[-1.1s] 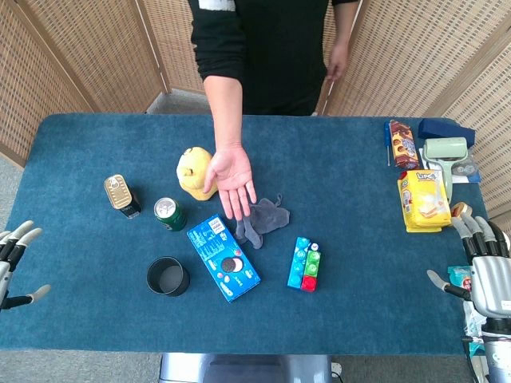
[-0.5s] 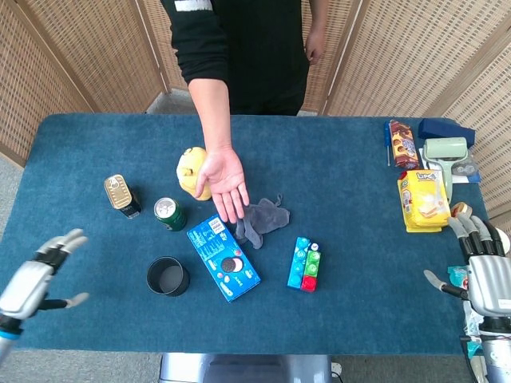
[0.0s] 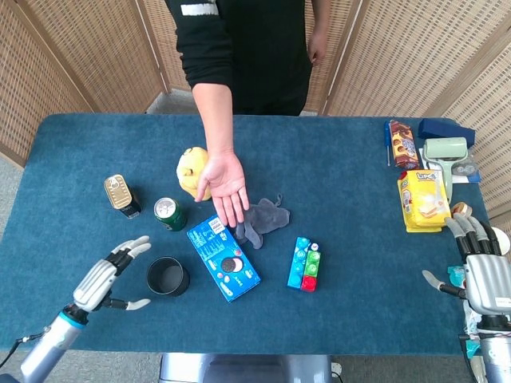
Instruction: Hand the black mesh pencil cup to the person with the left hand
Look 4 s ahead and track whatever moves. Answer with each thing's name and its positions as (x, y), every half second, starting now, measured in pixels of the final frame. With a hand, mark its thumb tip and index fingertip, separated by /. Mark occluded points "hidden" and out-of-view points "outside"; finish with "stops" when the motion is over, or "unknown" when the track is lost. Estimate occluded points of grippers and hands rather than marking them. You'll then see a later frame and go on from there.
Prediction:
black mesh pencil cup: (168, 276) (168, 276) (166, 273) (163, 267) (164, 243) (175, 199) (196, 189) (199, 185) (206, 184)
left robot hand: (149, 301)/(150, 246) (168, 301)/(172, 248) (172, 293)/(175, 247) (170, 285)/(172, 242) (172, 264)/(173, 216) (185, 221)/(184, 170) (205, 211)/(205, 159) (196, 212)/(191, 147) (122, 225)/(104, 160)
human hand on the left: (196, 201)/(225, 225) (194, 203)/(221, 227) (195, 203)/(223, 227) (193, 200)/(222, 224) (192, 196)/(219, 222) (190, 191)/(215, 221) (187, 189)/(210, 218) (186, 190)/(208, 217) (189, 195)/(211, 217)

